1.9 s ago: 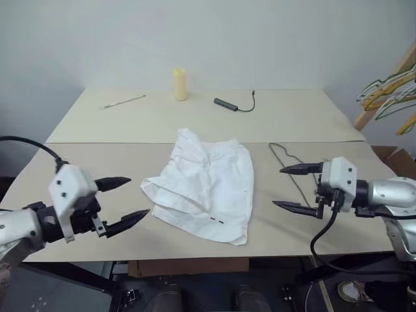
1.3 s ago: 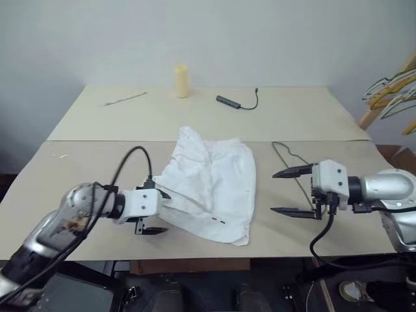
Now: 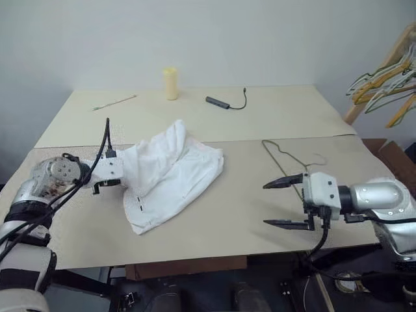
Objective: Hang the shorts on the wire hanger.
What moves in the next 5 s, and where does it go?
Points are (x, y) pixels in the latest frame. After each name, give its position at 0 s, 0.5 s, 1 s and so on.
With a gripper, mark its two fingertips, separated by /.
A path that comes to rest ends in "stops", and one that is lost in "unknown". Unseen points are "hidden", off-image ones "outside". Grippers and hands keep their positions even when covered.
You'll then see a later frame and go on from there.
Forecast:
white shorts: (168, 175) (159, 177) (160, 176) (162, 176) (170, 173) (177, 170) (181, 177) (179, 180) (175, 181) (171, 182) (186, 179)
olive green wire hanger: (294, 168) (290, 167) (291, 167) (292, 167) (289, 167) (286, 166) (287, 166) (286, 165) stops
left gripper: (138, 173)/(138, 177) (113, 171)/(121, 200) (139, 189)/(147, 221) (148, 203)/(155, 231) (146, 201)/(149, 217) (143, 200)/(143, 203) (134, 206)/(134, 209) (130, 210)/(130, 214) (127, 213)/(127, 216) (124, 215)/(124, 218) (125, 180)/(128, 186)
right gripper: (263, 187)/(263, 221) (240, 165)/(239, 190) (213, 157)/(216, 173) (217, 166)/(218, 169) (224, 173)/(225, 176) (231, 179)/(232, 183) (231, 198)/(232, 201) (231, 196)/(233, 200) (231, 191)/(233, 195) (231, 185)/(233, 190) (252, 177)/(254, 183)

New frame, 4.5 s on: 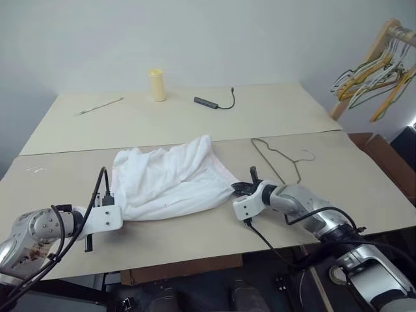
white shorts: (171, 182) (186, 179) (185, 96) (195, 58) (189, 141) (177, 174) (178, 198) (181, 211) (182, 216) stops
olive green wire hanger: (283, 164) (284, 166) (281, 164) (279, 163) (268, 163) (266, 166) (276, 168) (287, 171) (289, 171) (288, 170) (299, 168)
left gripper: (124, 215)/(124, 218) (125, 180)/(128, 186) (139, 47)/(140, 51) (138, 38)/(139, 42) (141, 164)/(142, 167) (129, 225)/(130, 228) (120, 261)/(122, 266) (127, 262)/(124, 278) (127, 198)/(129, 236) (152, 166)/(162, 199) (158, 167)/(168, 199)
right gripper: (231, 185)/(233, 190) (252, 177)/(254, 183) (240, 58)/(239, 63) (267, 49)/(266, 53) (248, 149)/(249, 153) (243, 185)/(245, 190) (250, 212)/(254, 218) (256, 229)/(261, 244) (296, 168)/(285, 196) (318, 178)/(304, 192) (311, 189)/(309, 193)

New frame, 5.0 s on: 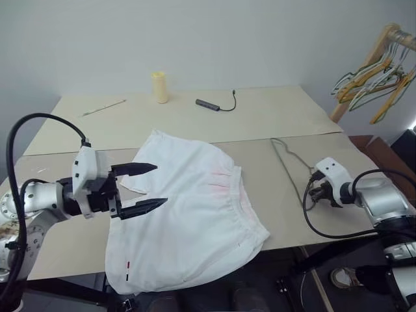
white shorts: (182, 216) (174, 222) (165, 229) (157, 234) (158, 232) (158, 229) (164, 225) (174, 220) stops
olive green wire hanger: (299, 168) (280, 159) (255, 147) (233, 139) (227, 143) (222, 147) (222, 150) (225, 154) (234, 156) (265, 171) (284, 197)
left gripper: (158, 167)/(168, 199) (171, 163)/(180, 191) (186, 161)/(194, 185) (200, 162)/(207, 181) (195, 165)/(199, 178) (189, 168)/(192, 176) (188, 171)/(189, 175) (190, 173)/(191, 178) (186, 166)/(187, 181) (166, 150)/(172, 180) (168, 159)/(175, 190)
right gripper: (311, 189)/(309, 193) (300, 173)/(298, 177) (285, 152)/(284, 156) (273, 135)/(272, 139) (270, 136)/(269, 150) (268, 137)/(265, 161) (259, 151)/(257, 175) (254, 164)/(252, 177) (260, 177)/(258, 181) (283, 202)/(282, 205) (294, 232)/(293, 235)

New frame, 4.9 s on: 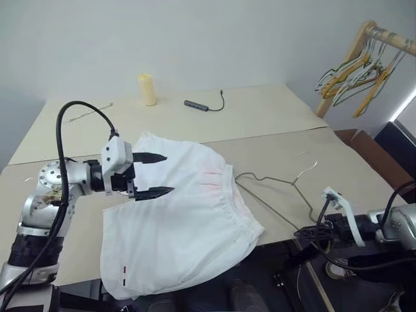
white shorts: (176, 219) (176, 219) (179, 217) (179, 217) (180, 216) (181, 215) (182, 208) (186, 193) (177, 208) (174, 211) (172, 213)
olive green wire hanger: (285, 198) (281, 194) (283, 191) (271, 192) (258, 186) (248, 181) (241, 163) (236, 126) (207, 151) (202, 154) (202, 155)
left gripper: (167, 158)/(175, 189) (170, 164)/(176, 195) (168, 166)/(175, 196) (168, 168)/(175, 198) (167, 167)/(174, 197) (165, 166)/(173, 196) (162, 156)/(170, 187) (153, 138)/(162, 169) (146, 107)/(151, 144) (169, 148)/(168, 177) (166, 163)/(169, 166)
right gripper: (294, 232)/(294, 235) (291, 229)/(290, 233) (292, 226)/(291, 228) (281, 226)/(280, 228) (268, 217)/(267, 219) (257, 209)/(256, 212) (252, 194)/(251, 197) (252, 163)/(251, 165) (240, 167)/(239, 171) (238, 170)/(236, 174) (238, 170)/(236, 174)

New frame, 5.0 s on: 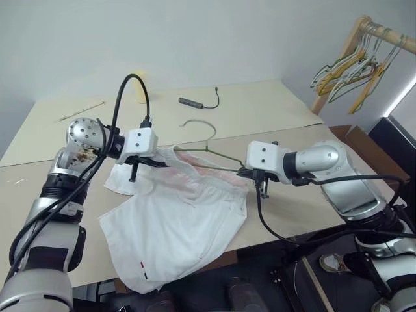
white shorts: (172, 213) (172, 214) (172, 214) (176, 213) (191, 213) (195, 212) (198, 210) (207, 202) (211, 203) (214, 207) (216, 208)
olive green wire hanger: (202, 155) (196, 146) (194, 143) (194, 144) (188, 161) (188, 164) (192, 168) (199, 154) (203, 152) (207, 156) (211, 157)
left gripper: (166, 163)/(169, 166) (162, 165)/(165, 168) (161, 166)/(164, 170) (162, 168)/(164, 170) (157, 178)/(159, 182) (158, 178)/(160, 181) (161, 184)/(163, 187) (167, 176)/(170, 180) (170, 174)/(173, 177) stops
right gripper: (238, 170)/(236, 174) (281, 137)/(265, 163) (251, 182)/(237, 198) (236, 191)/(235, 194) (251, 182)/(250, 185) (255, 179)/(254, 182) (253, 178)/(251, 180) (239, 176)/(239, 180) (237, 167)/(236, 179) (239, 155)/(238, 177) (242, 167)/(239, 177)

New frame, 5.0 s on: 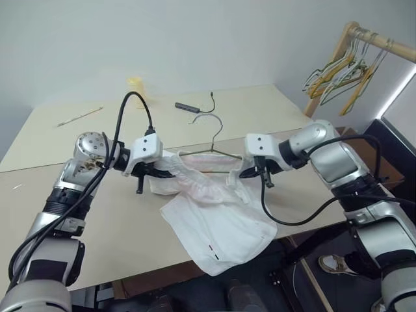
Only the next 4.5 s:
white shorts: (216, 208) (218, 208) (245, 200) (296, 187) (348, 175) (371, 175) (372, 183) (373, 184) (381, 196) (399, 223)
olive green wire hanger: (211, 157) (214, 159) (263, 142) hidden hidden hidden hidden hidden hidden hidden
left gripper: (173, 173)/(176, 176) (177, 157)/(179, 178) (155, 105)/(170, 129) (165, 76)/(184, 97) (175, 66)/(193, 87) (179, 68)/(196, 90) (182, 74)/(197, 98) (183, 78)/(199, 102) (174, 98)/(191, 122) (152, 144)/(171, 170)
right gripper: (242, 167)/(239, 177) (243, 177)/(241, 181) (283, 179)/(281, 183) (336, 168)/(334, 171) (386, 153)/(385, 156) (405, 158)/(405, 161) (405, 163)/(405, 167) (410, 155)/(410, 160) outside (241, 127)/(231, 153)

